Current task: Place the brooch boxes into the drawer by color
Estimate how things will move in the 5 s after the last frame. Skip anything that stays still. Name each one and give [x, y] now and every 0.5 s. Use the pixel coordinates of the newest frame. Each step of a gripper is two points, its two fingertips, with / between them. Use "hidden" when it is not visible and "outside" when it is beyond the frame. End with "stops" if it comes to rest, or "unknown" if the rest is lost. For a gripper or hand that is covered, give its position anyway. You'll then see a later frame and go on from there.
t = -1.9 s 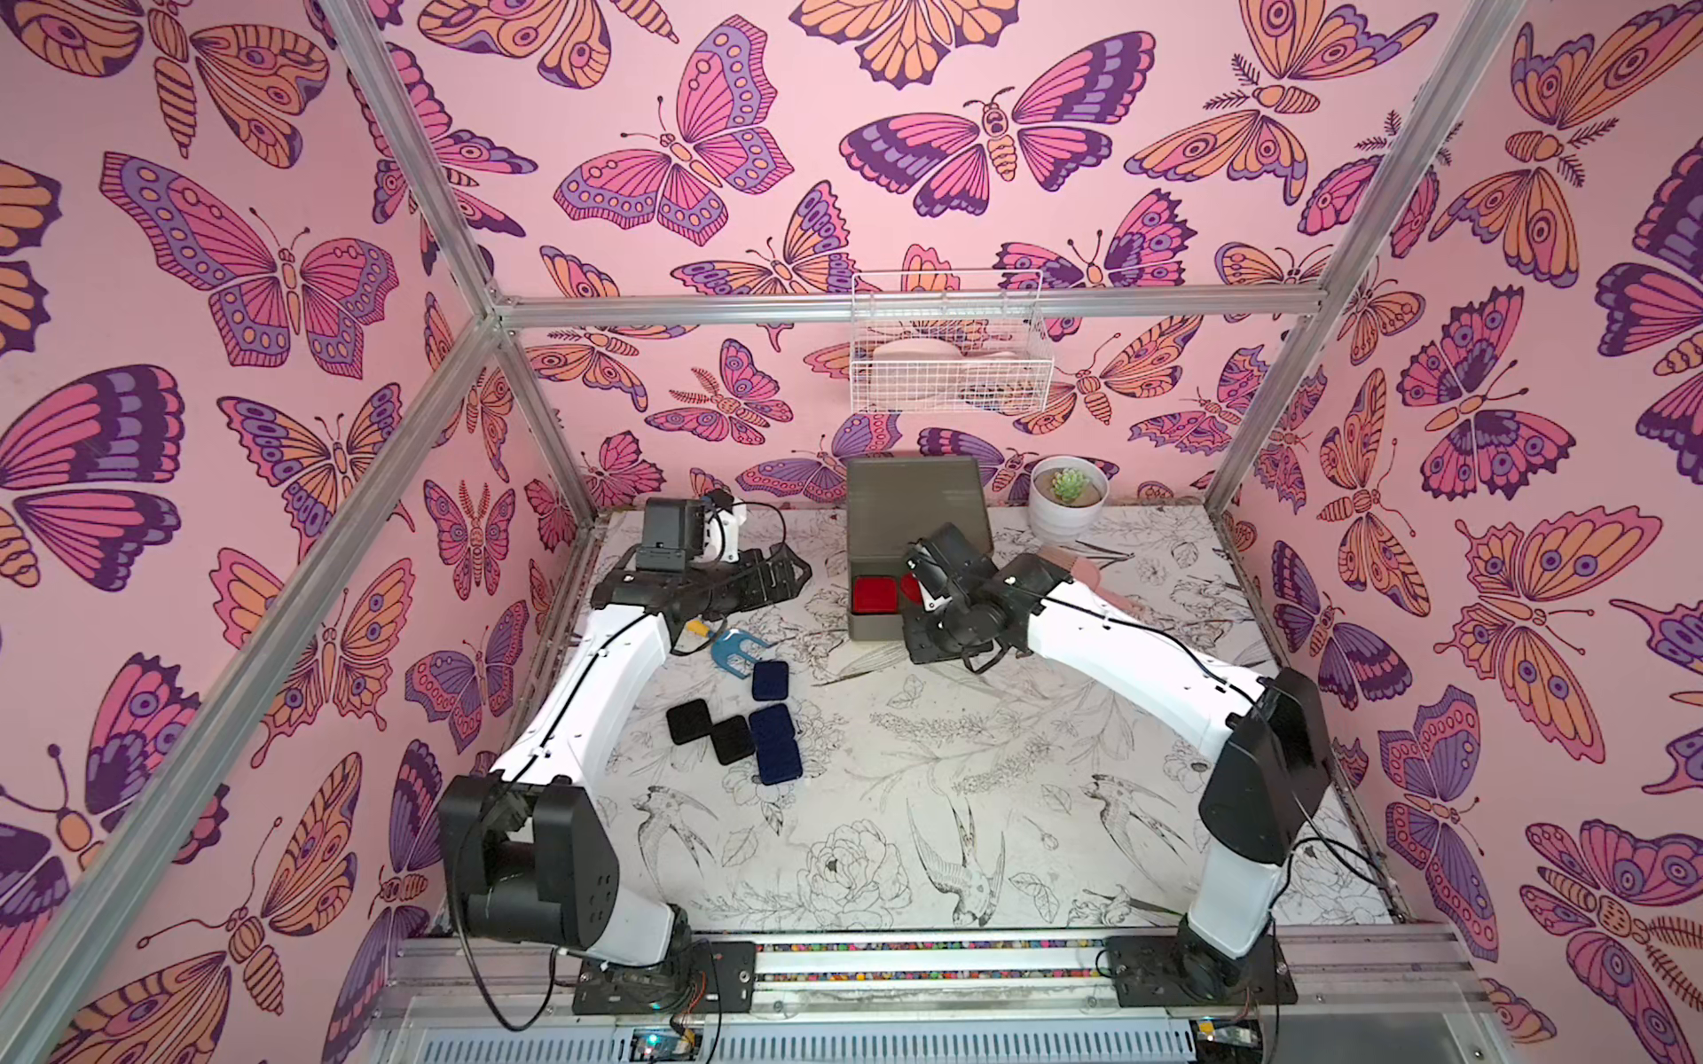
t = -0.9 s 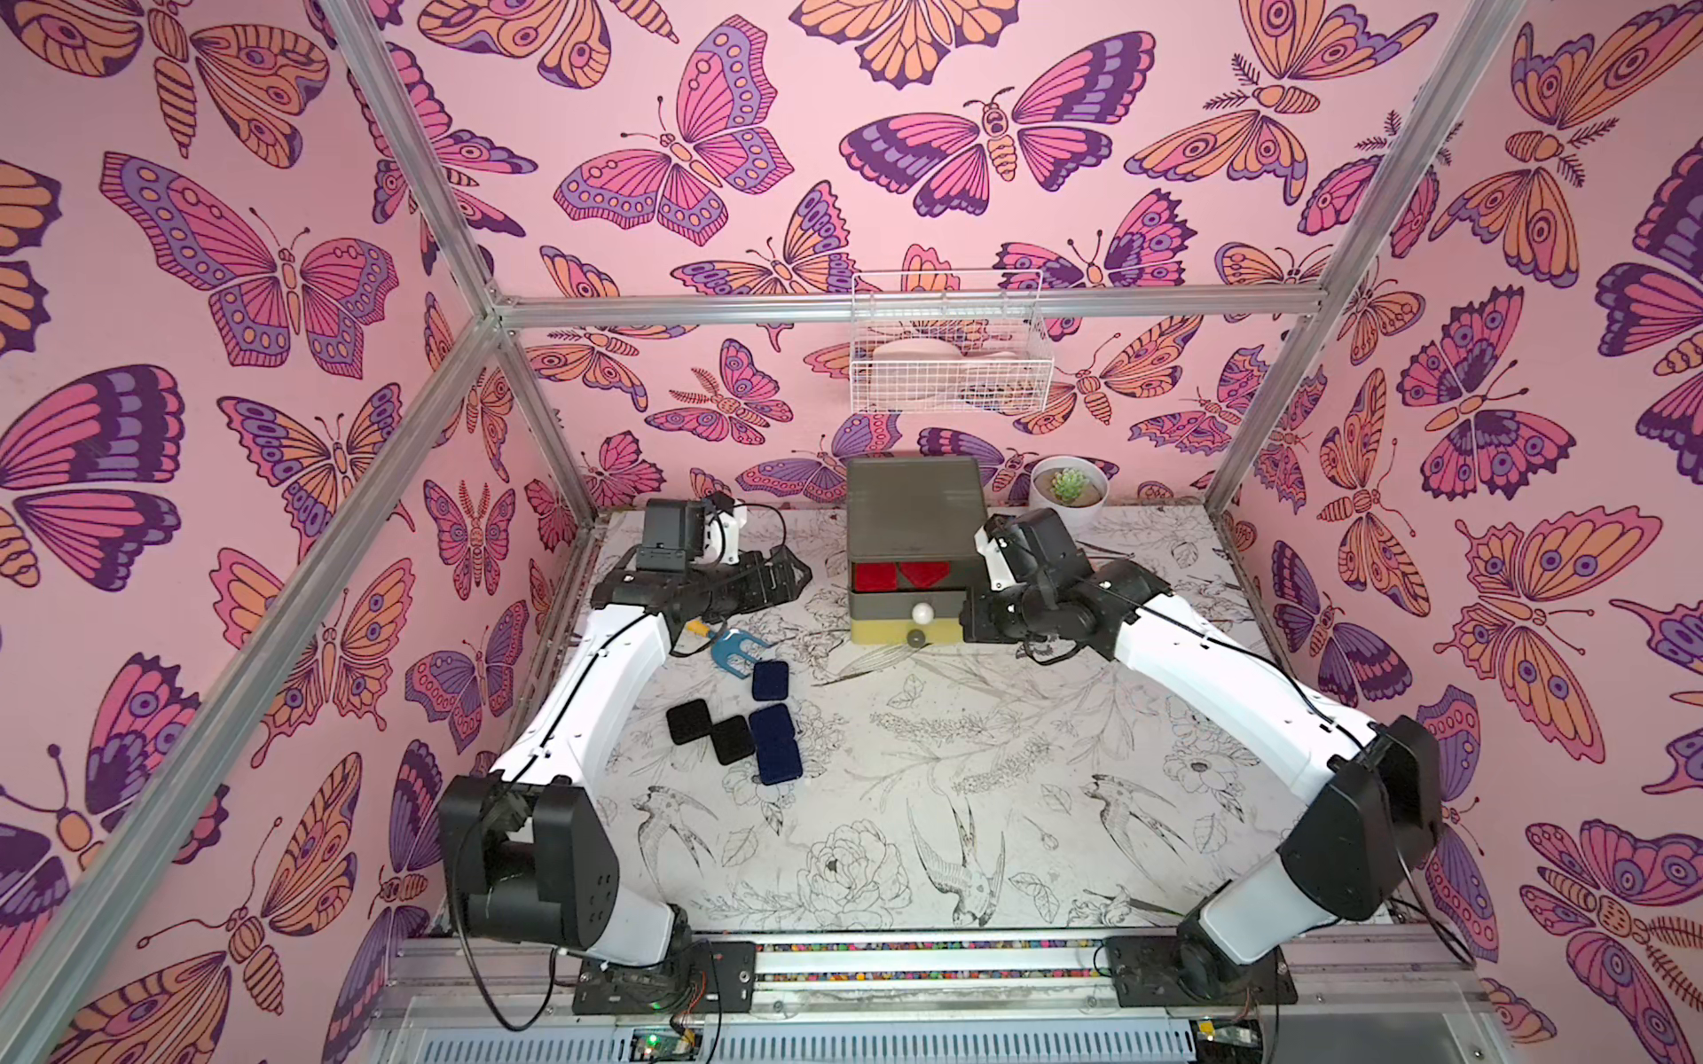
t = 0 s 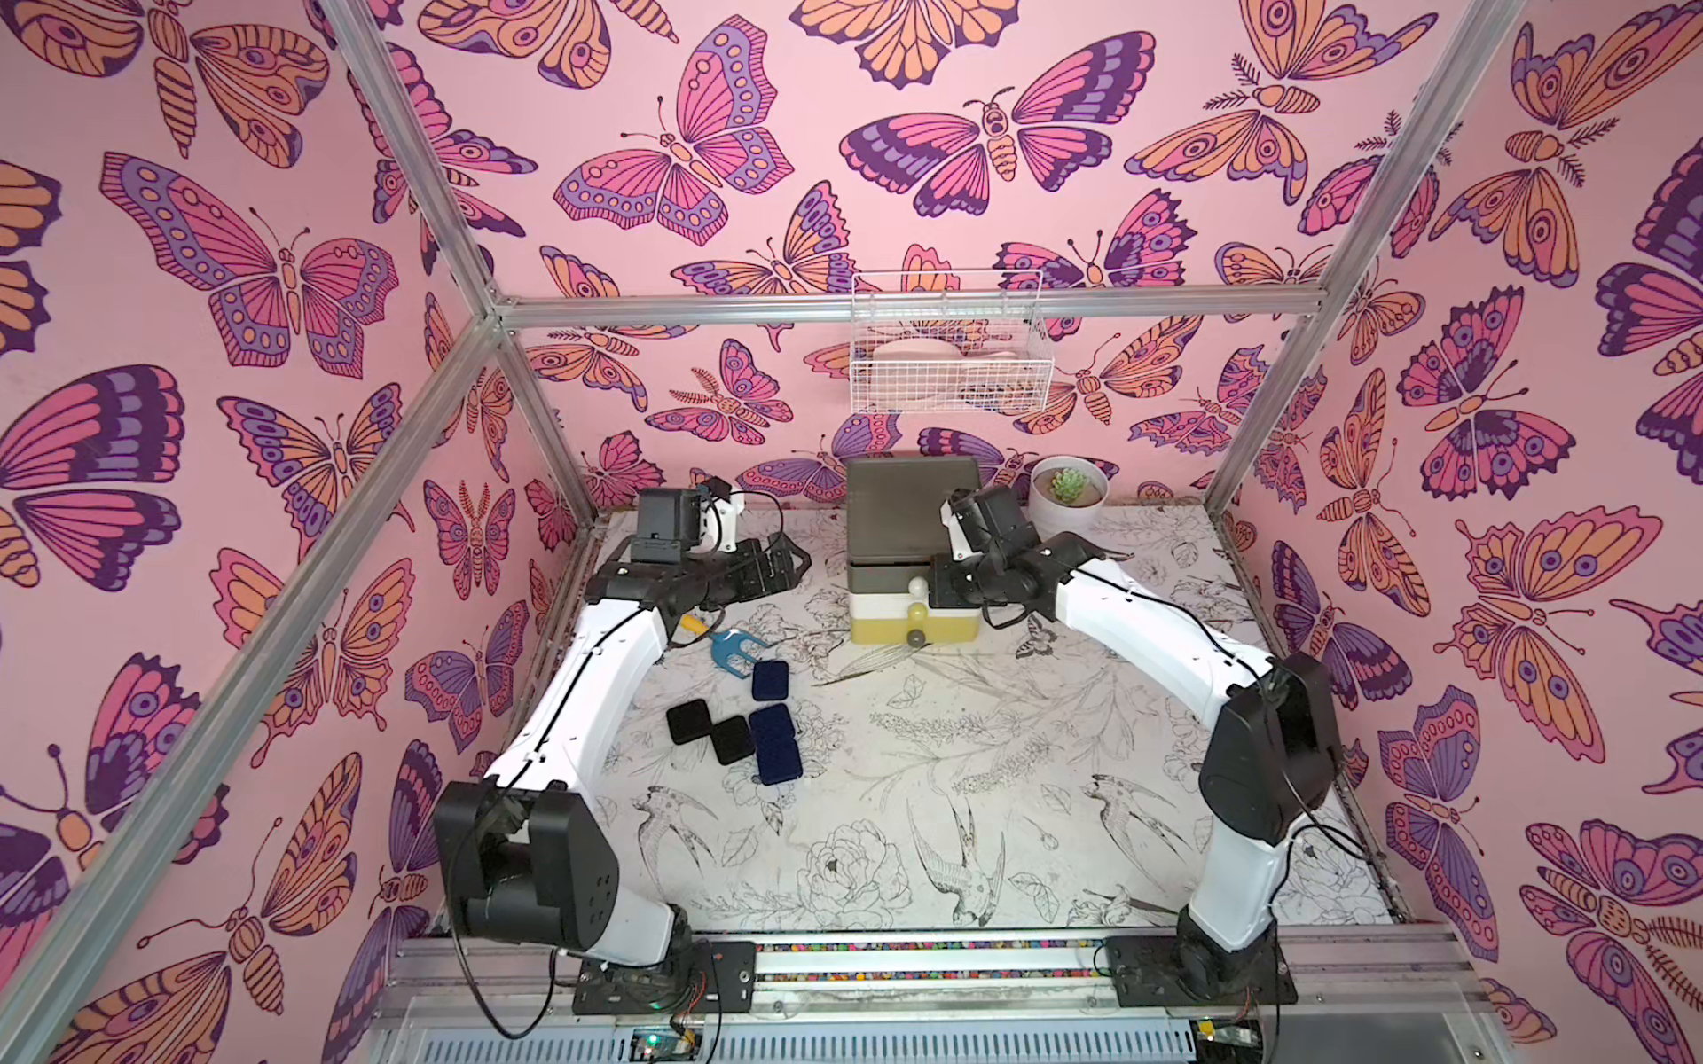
robot's left gripper: [754, 578]/[809, 560] [754, 582]/[808, 564] [752, 585]/[807, 567] [752, 594]/[807, 576] [735, 592]/[788, 571] [733, 602]/[786, 580] [733, 609]/[786, 587] [733, 611]/[786, 589] stops
robot's right gripper: [932, 586]/[933, 586] [926, 591]/[928, 591] [919, 591]/[925, 591] [939, 592]/[965, 605] [927, 610]/[933, 636] [907, 594]/[908, 617] [903, 600]/[906, 622] [910, 618]/[914, 642] [932, 613]/[934, 644] [906, 603]/[906, 633] [895, 601]/[895, 627]

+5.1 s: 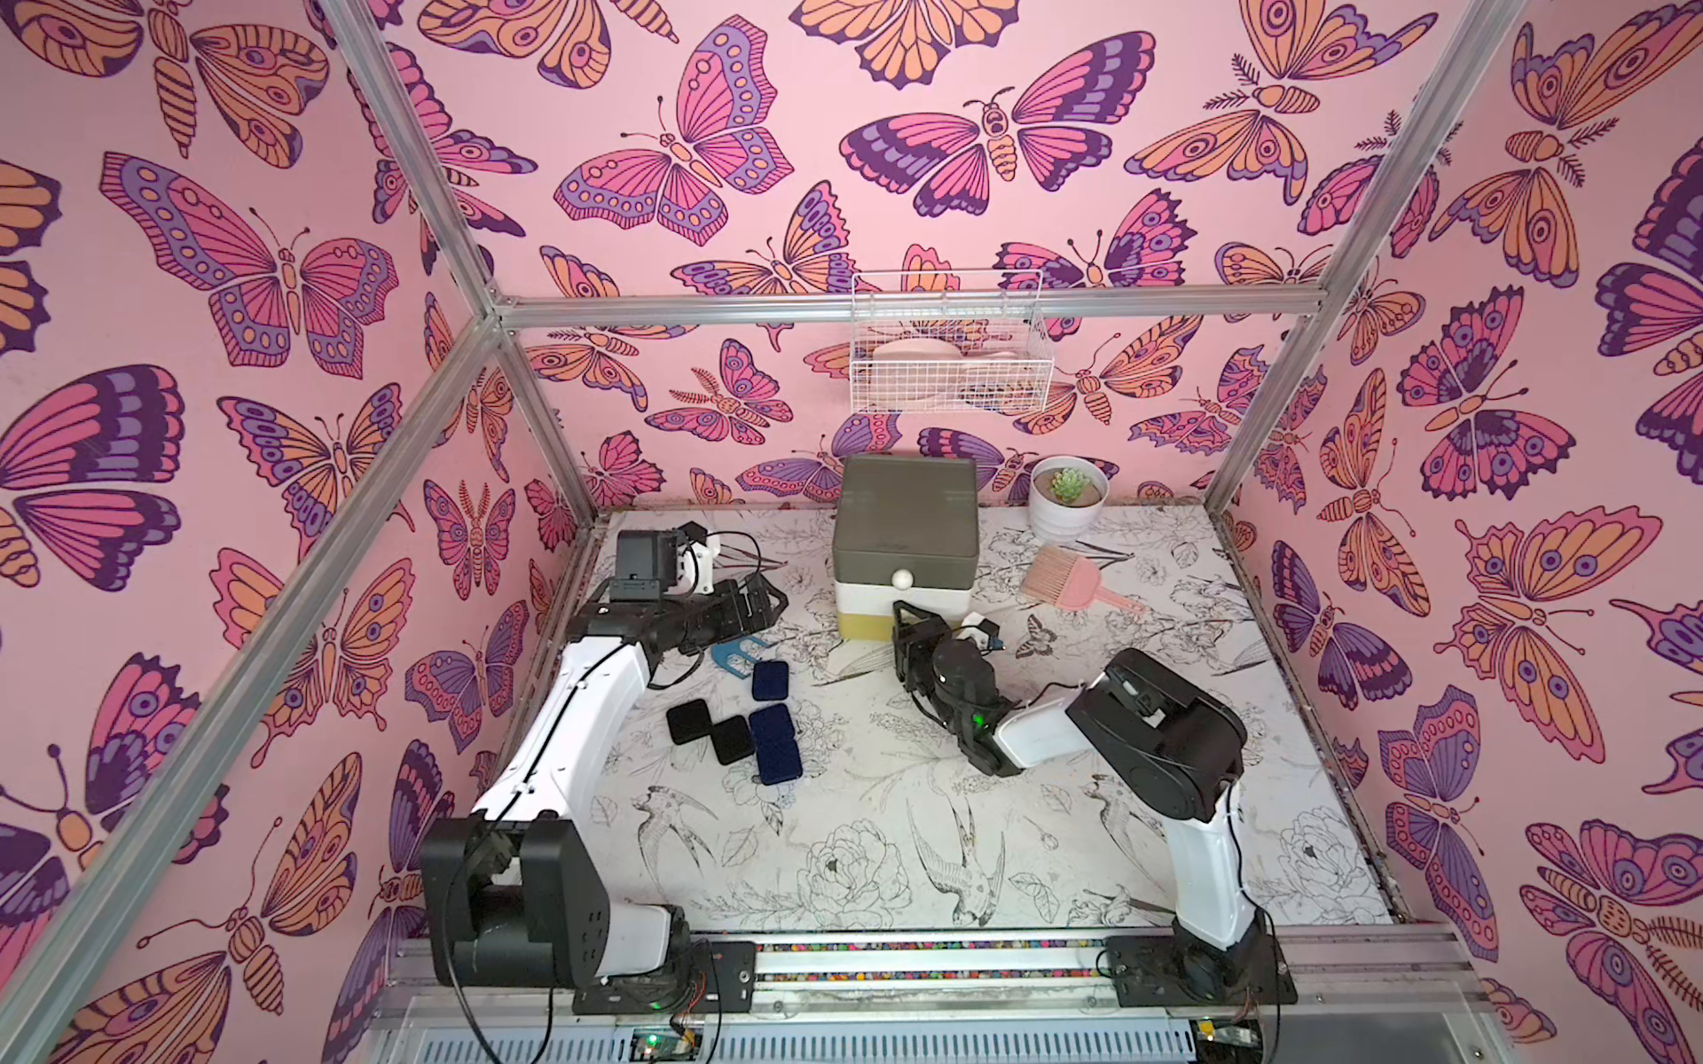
white drawer with yellow knob: [902, 598] [902, 598] [902, 598] [907, 612] [910, 633] stops
robot's left gripper: [731, 622]/[785, 601] [730, 622]/[784, 601] [729, 623]/[783, 601] [729, 623]/[783, 601] [729, 629]/[782, 608] [731, 631]/[784, 609] [734, 626]/[786, 602] [734, 628]/[785, 602] [659, 725]/[722, 685] [652, 738]/[713, 702] [660, 740]/[714, 708]
robot's right gripper: [895, 604]/[895, 628] [896, 601]/[895, 623] [896, 602]/[896, 615] [901, 623]/[901, 637] [905, 674]/[907, 689] [900, 676]/[905, 717] [918, 627]/[923, 680] [993, 565]/[1018, 594] [957, 545]/[989, 571] [957, 552]/[987, 581] [968, 560]/[998, 589]

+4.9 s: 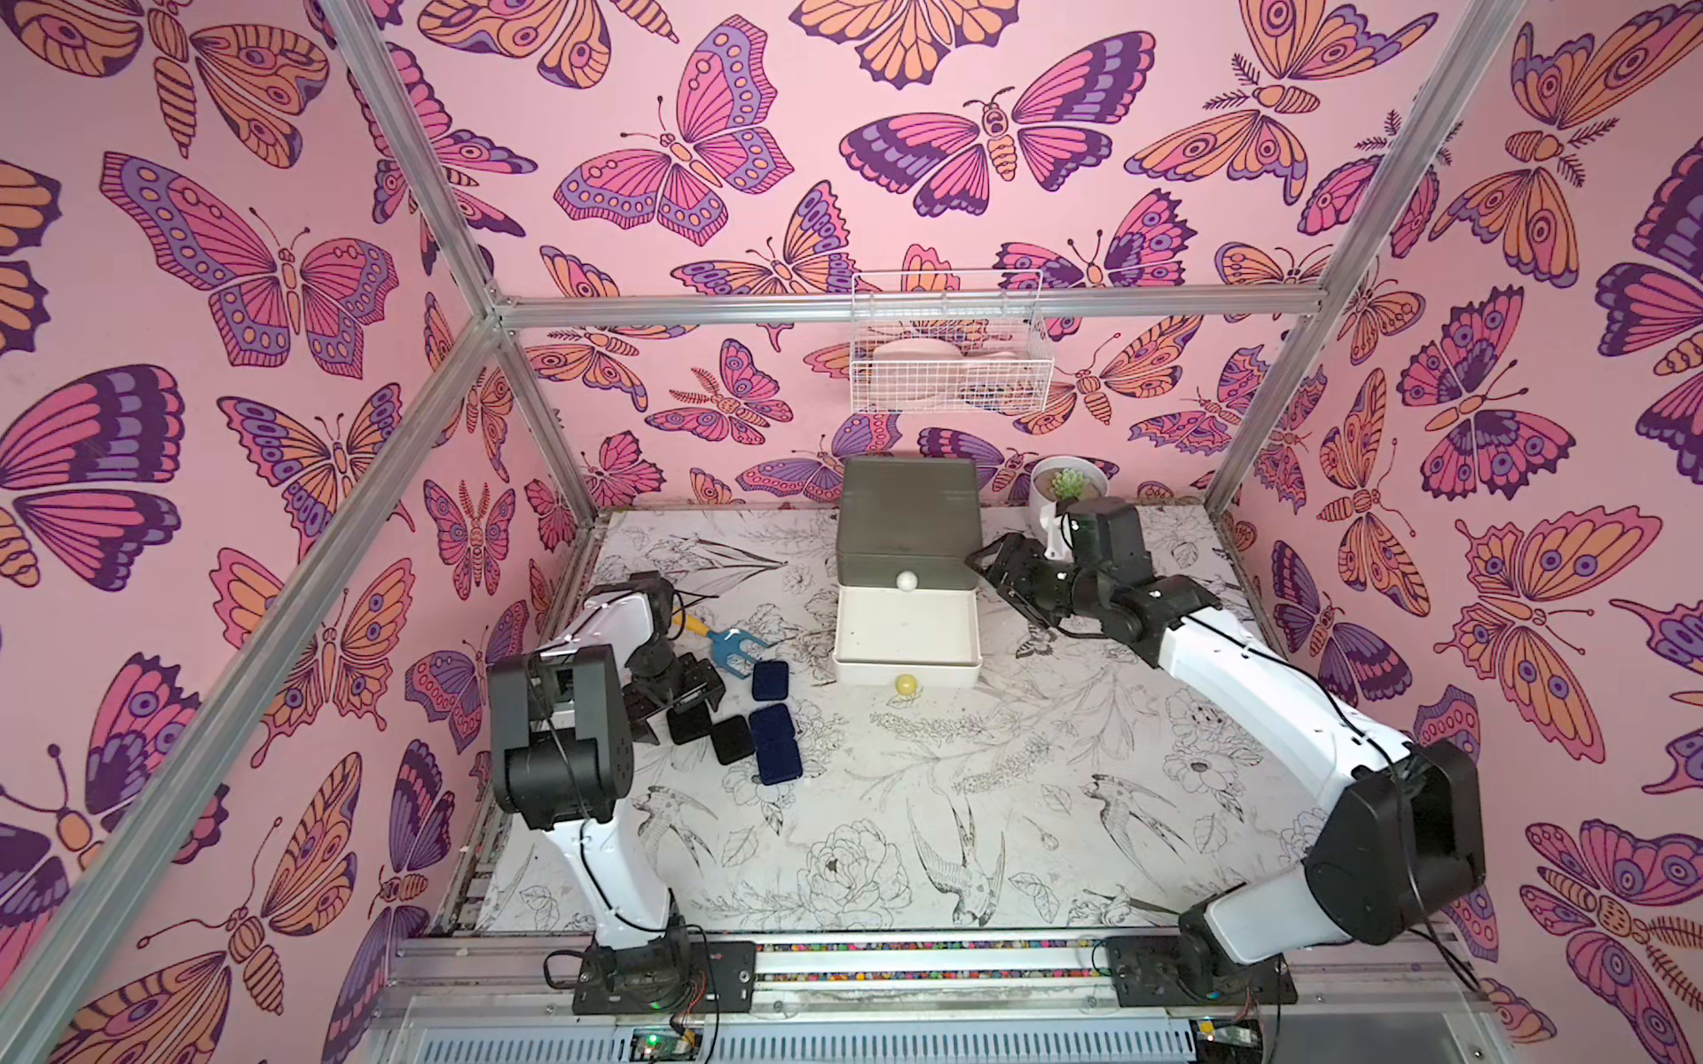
black brooch box: [689, 721] [689, 721] [694, 694] [796, 646] [864, 621] [869, 625] [864, 633] stops
robot's left gripper: [659, 742]/[715, 710] [670, 736]/[712, 713] [678, 707]/[717, 687] [813, 620]/[855, 613] [847, 625]/[890, 622] [857, 631]/[904, 630] [846, 629]/[894, 628] [834, 628]/[898, 627] [785, 607]/[855, 597] [705, 733]/[771, 710] [690, 747]/[749, 717]

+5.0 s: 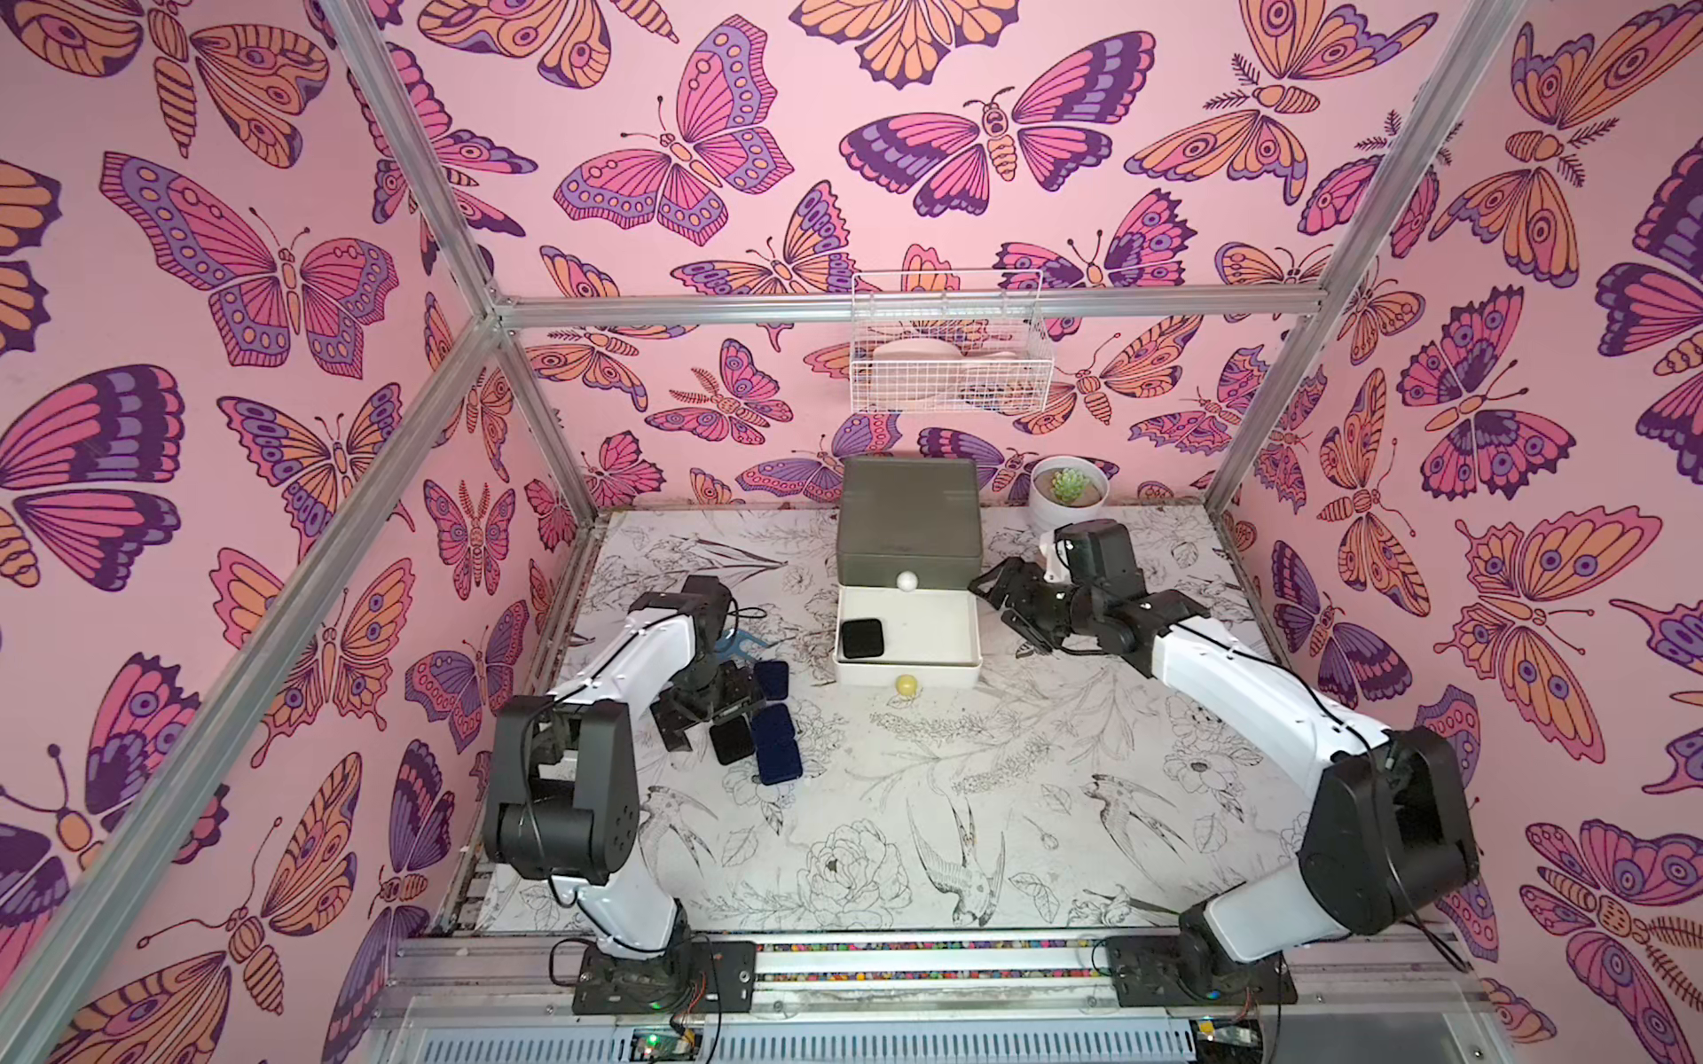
black brooch box: [732, 739] [732, 739] [730, 741] [724, 752] [721, 747] [778, 669] [849, 614] [889, 630] [901, 638] stops
robot's left gripper: [691, 748]/[750, 718] [692, 743]/[746, 712] [692, 746]/[745, 715] [694, 757]/[740, 732] [698, 759]/[733, 739] [734, 633]/[771, 615] [842, 605]/[882, 598] [878, 619]/[917, 616] [887, 627]/[926, 627] stops

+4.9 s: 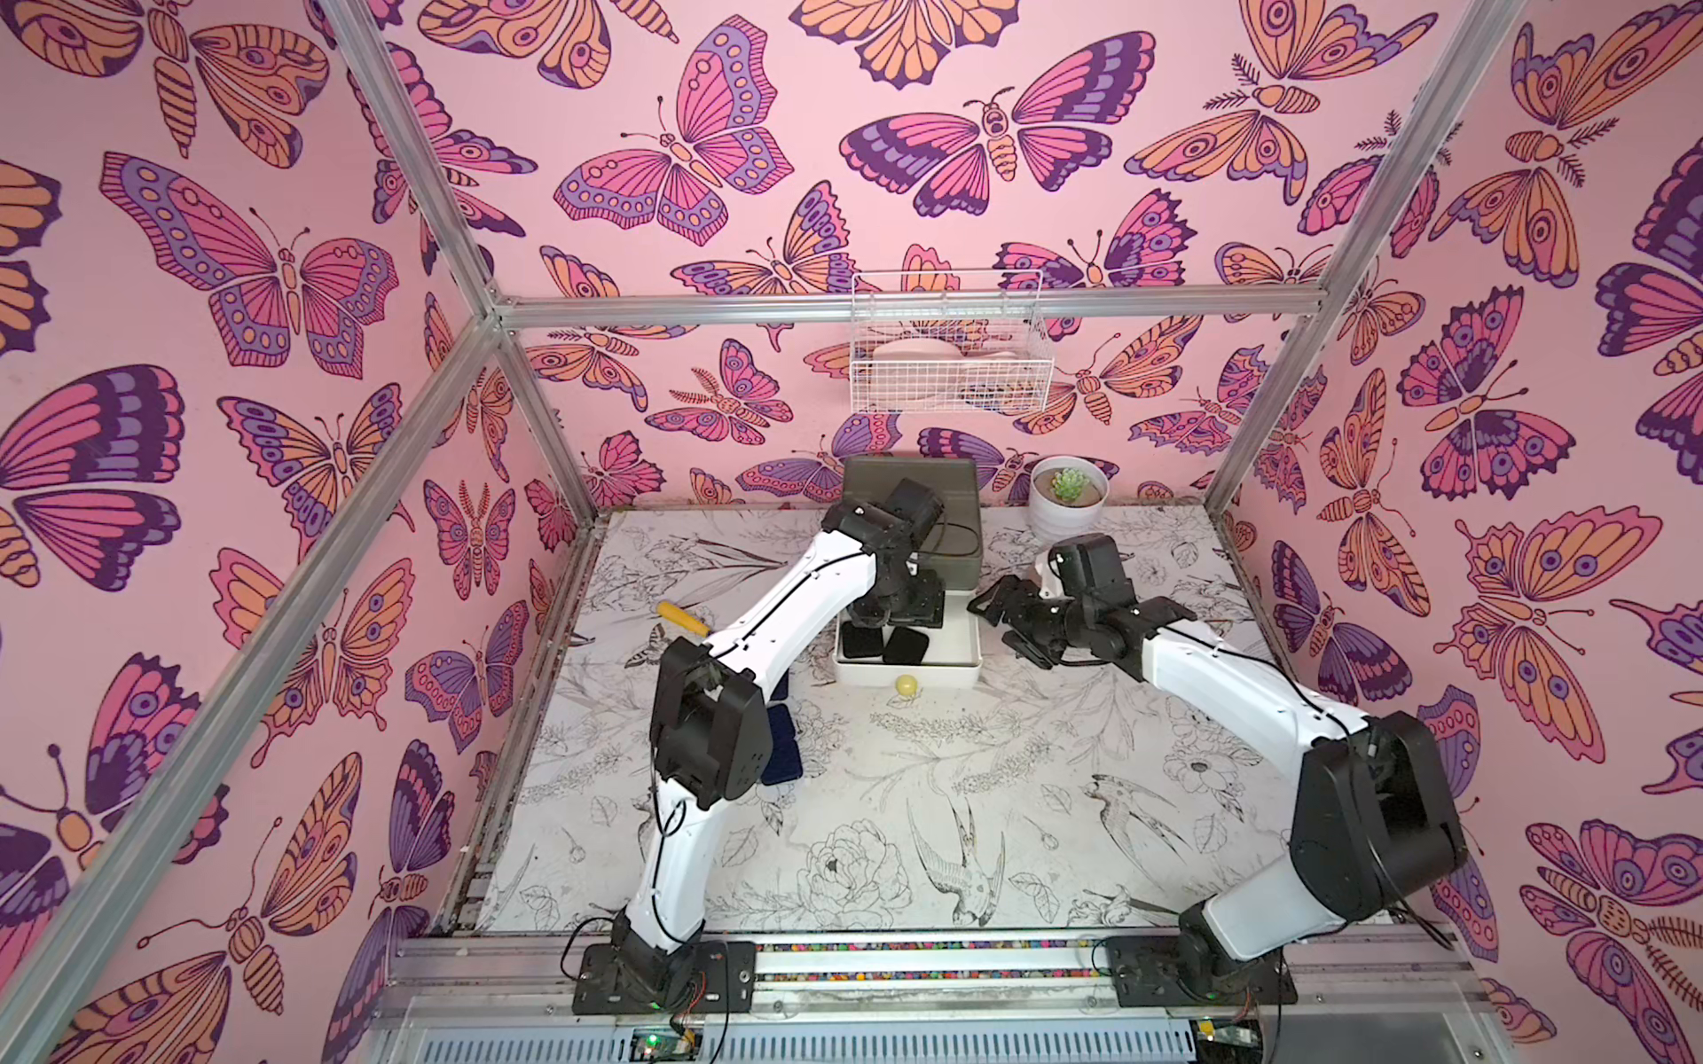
white drawer with yellow knob: [907, 636] [907, 636] [907, 636] [907, 636] [907, 632] [914, 624] [923, 617] [923, 617] [923, 612] [924, 600] [926, 593]
black brooch box: [862, 638] [862, 638] [862, 638] [862, 638] [862, 632] [868, 619] [878, 609] [878, 609] [878, 603] [878, 593] hidden
black brooch box: [905, 646] [905, 646] [905, 646] [905, 646] [905, 640] [910, 626] [918, 614] [918, 614] [918, 606] [918, 593] hidden
robot's left gripper: [887, 623]/[937, 624] [884, 613]/[943, 615] [887, 543]/[949, 545] [769, 570]/[824, 555] [764, 584]/[819, 568] [759, 590]/[813, 573] [751, 594]/[806, 578] [752, 600]/[807, 583] [749, 607]/[802, 590] stops
robot's right gripper: [969, 607]/[1003, 638] [969, 608]/[1003, 637] [974, 584]/[998, 617] [937, 658]/[959, 685] [903, 662]/[916, 675] [902, 647]/[913, 656] [903, 596]/[923, 604] [999, 641]/[1000, 642] [979, 635]/[980, 636] [968, 609]/[969, 609] [953, 609]/[957, 614]

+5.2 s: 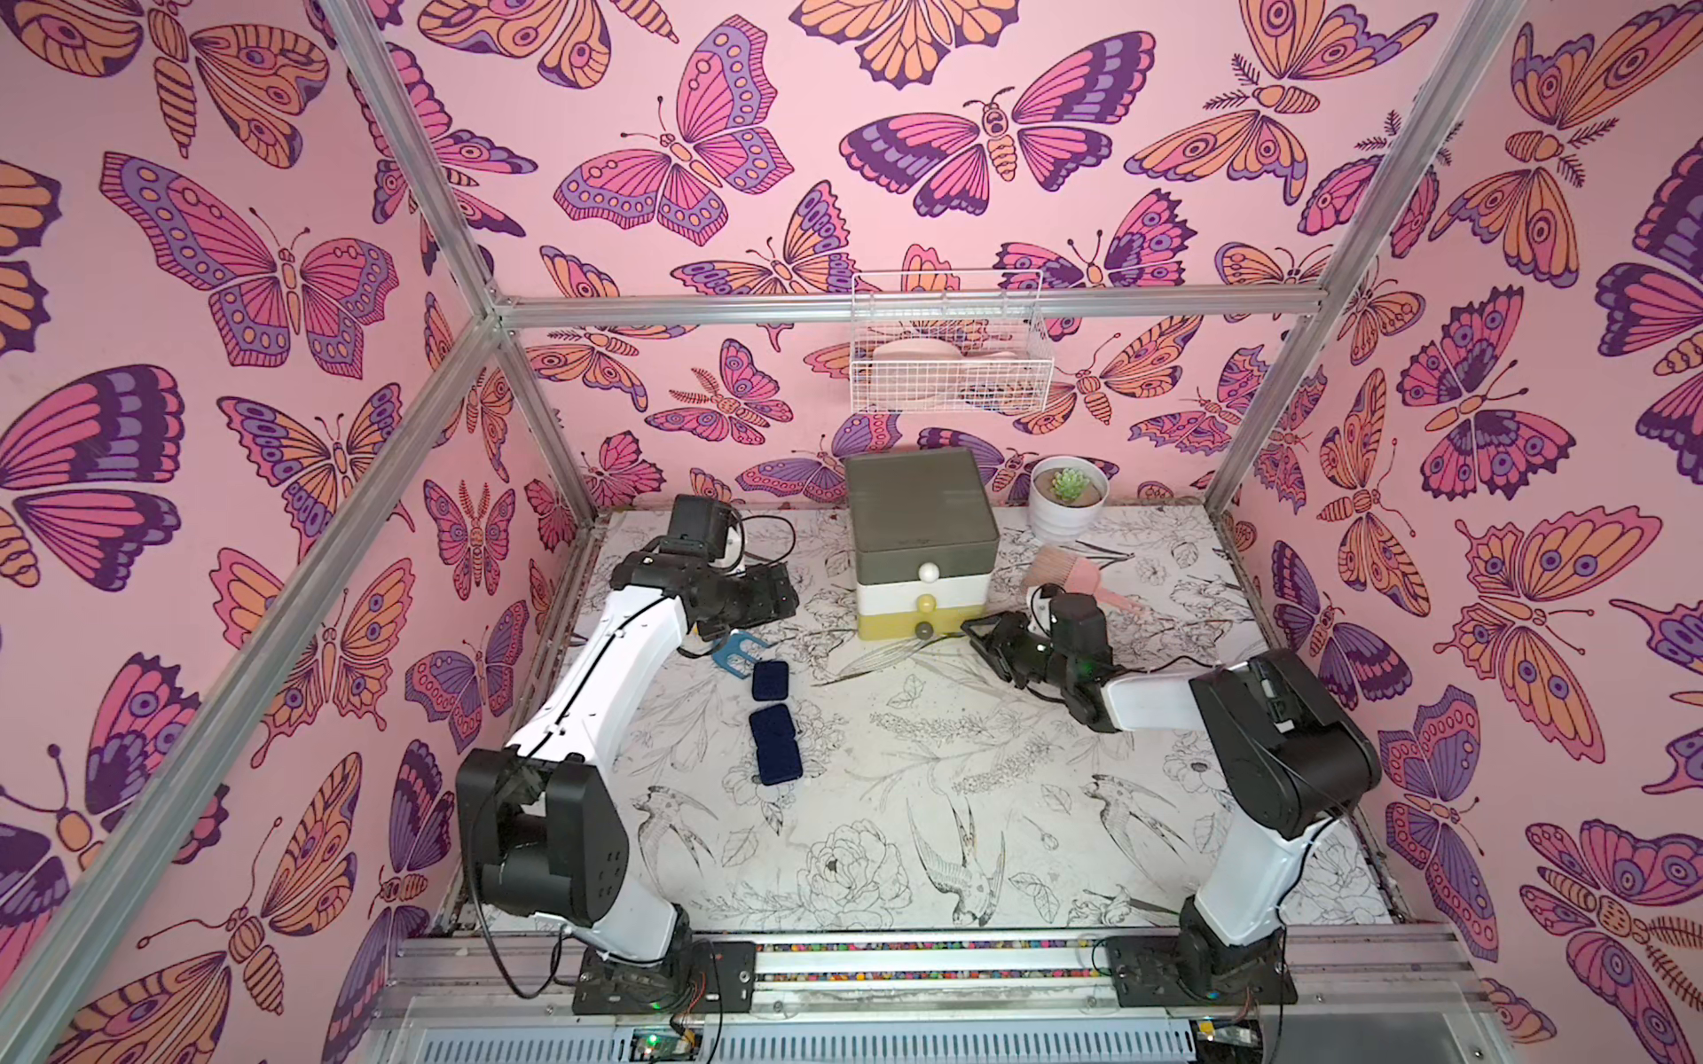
yellow drawer with olive knob: [923, 622] [923, 622] [923, 622] [924, 624] [926, 629] [939, 641] [944, 656] stops
robot's left gripper: [743, 617]/[797, 600] [744, 617]/[798, 600] [744, 622]/[798, 606] [743, 624]/[797, 608] [741, 626]/[795, 610] [740, 633]/[794, 616] [739, 634]/[793, 619] [738, 648]/[792, 632] [738, 682]/[791, 666] stops
robot's right gripper: [962, 626]/[971, 642] [922, 647]/[931, 667] [921, 624]/[928, 645] [917, 626]/[922, 641] [921, 632]/[924, 644] [948, 672]/[950, 686] [952, 703]/[955, 720] [959, 698]/[969, 743] [996, 643]/[1017, 694] [999, 655]/[1023, 705] [1008, 660]/[1031, 712]

